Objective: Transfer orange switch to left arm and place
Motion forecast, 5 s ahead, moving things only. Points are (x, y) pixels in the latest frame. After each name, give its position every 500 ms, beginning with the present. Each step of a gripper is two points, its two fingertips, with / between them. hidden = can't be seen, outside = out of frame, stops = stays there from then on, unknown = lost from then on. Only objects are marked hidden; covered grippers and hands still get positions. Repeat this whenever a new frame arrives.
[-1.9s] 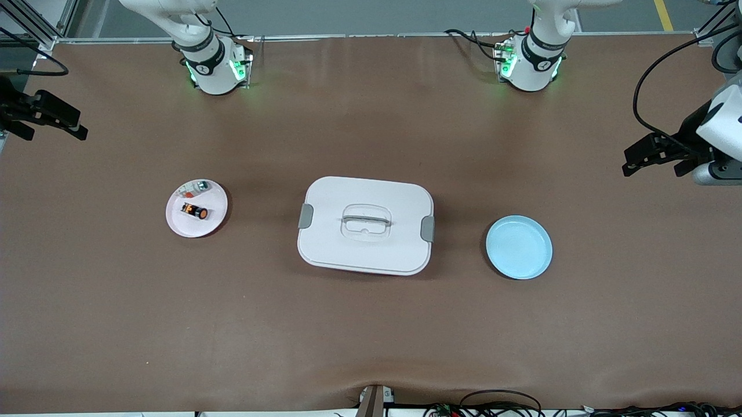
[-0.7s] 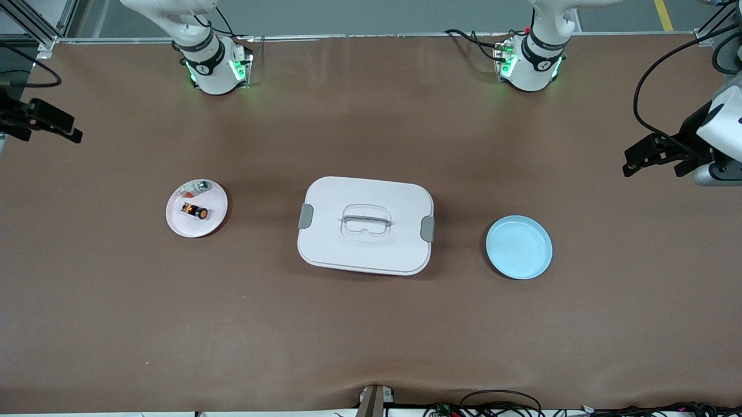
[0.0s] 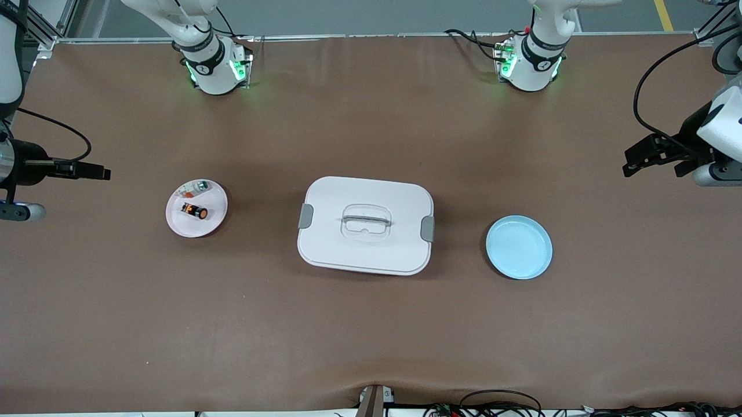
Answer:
robot's right gripper: (68, 171)/(108, 175) (83, 179)/(117, 186) (114, 187)/(142, 198) (136, 184)/(162, 195) (150, 189)/(175, 199) (160, 198)/(184, 208) (174, 202)/(197, 212) (179, 204)/(202, 214) stops

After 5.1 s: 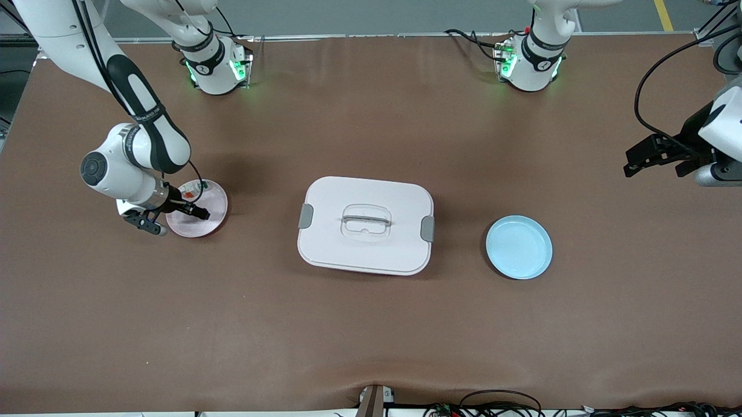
orange and black switch: (195, 211) (195, 211) (194, 210) (200, 206) (235, 200) (288, 192) (347, 186) (382, 187) (401, 188) (407, 188) (411, 188)
robot's left gripper: (628, 173)/(675, 173) (628, 173)/(675, 173) (628, 173)/(675, 173) (620, 162)/(667, 164) (589, 136)/(626, 147) (544, 120)/(571, 139) (474, 146)/(498, 163) (426, 166)/(452, 178) (423, 188)/(449, 196) (409, 183)/(436, 192) (406, 183)/(432, 192)
robot's right gripper: (183, 206)/(206, 216) (187, 208)/(204, 215) (186, 203)/(203, 211) (193, 196)/(209, 208) (230, 189)/(245, 207) (285, 180)/(296, 203) (351, 174)/(358, 201) (388, 178)/(390, 207) (406, 178)/(406, 208) (421, 182)/(419, 213) (423, 181)/(421, 212)

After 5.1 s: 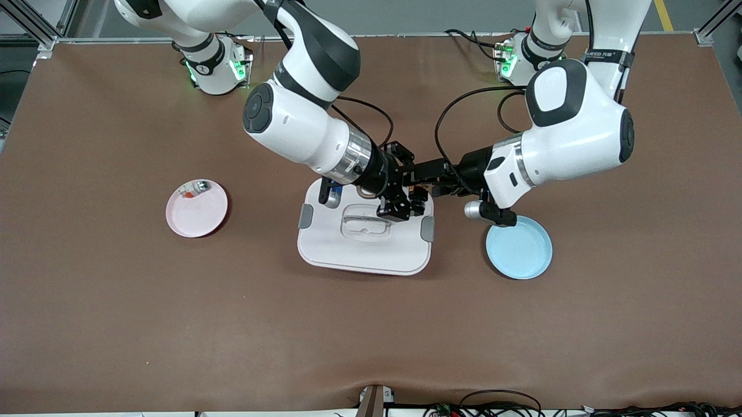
orange and black switch: (412, 188) (415, 190) (419, 193) (426, 195) (457, 187) (513, 167) (570, 147) (585, 156) (579, 179) (573, 202) (560, 225)
robot's left gripper: (404, 182)/(431, 192) (405, 186)/(420, 191) (406, 187)/(418, 191) (409, 188)/(421, 193) (437, 167)/(450, 172) (487, 140)/(503, 143) (554, 126)/(571, 125) (571, 137)/(586, 127) (581, 155)/(588, 139) (567, 205)/(568, 189) (555, 230)/(554, 214)
robot's right gripper: (423, 181)/(421, 213) (424, 182)/(422, 214) (425, 184)/(422, 215) (421, 180)/(418, 221) (402, 177)/(406, 217) (330, 167)/(354, 196) (256, 162)/(293, 175) (189, 166)/(229, 169) (152, 164)/(194, 165) (131, 149)/(175, 151) (103, 140)/(149, 142)

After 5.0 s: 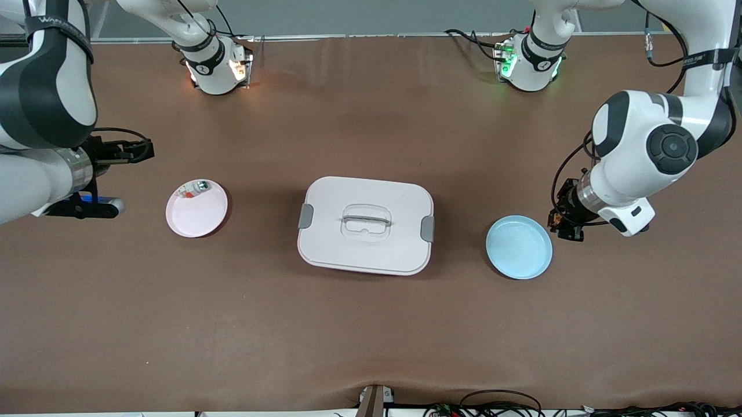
orange and black switch: (560, 225) (548, 227) (539, 231) (530, 236) (522, 241) stops
robot's left gripper: (555, 230)/(554, 214) (544, 235)/(543, 220) (531, 237)/(530, 223) (522, 244)/(521, 231) (517, 246)/(516, 233) (516, 245)/(515, 232) (518, 248)/(517, 234) (523, 264)/(520, 234) (527, 270)/(523, 239) (541, 269)/(542, 238) (534, 252)/(555, 232)
robot's right gripper: (103, 140)/(149, 142) (96, 140)/(141, 143) (88, 138)/(134, 143) (82, 132)/(128, 137) (68, 138)/(114, 146) (64, 164)/(110, 171) (63, 176)/(109, 184) (53, 169)/(99, 177) (36, 144)/(85, 152) (39, 155)/(87, 163) (33, 162)/(83, 165)

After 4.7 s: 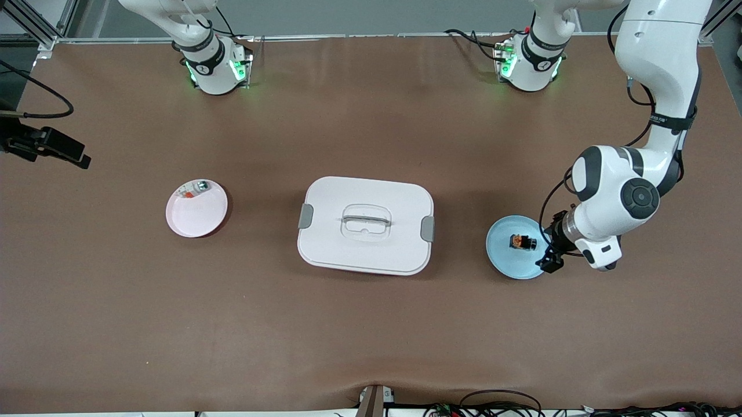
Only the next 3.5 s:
robot's left gripper: (539, 264)/(547, 234) (533, 248)/(558, 232) (538, 241)/(570, 237) (557, 241)/(591, 239) (594, 228)/(633, 225) (605, 214)/(647, 212) (621, 181)/(667, 181) (638, 160)/(687, 160)
robot's right gripper: (38, 157)/(87, 164) (33, 164)/(83, 165) (31, 163)/(81, 163) (31, 164)/(82, 164) (35, 167)/(82, 164) (29, 168)/(78, 163) stops

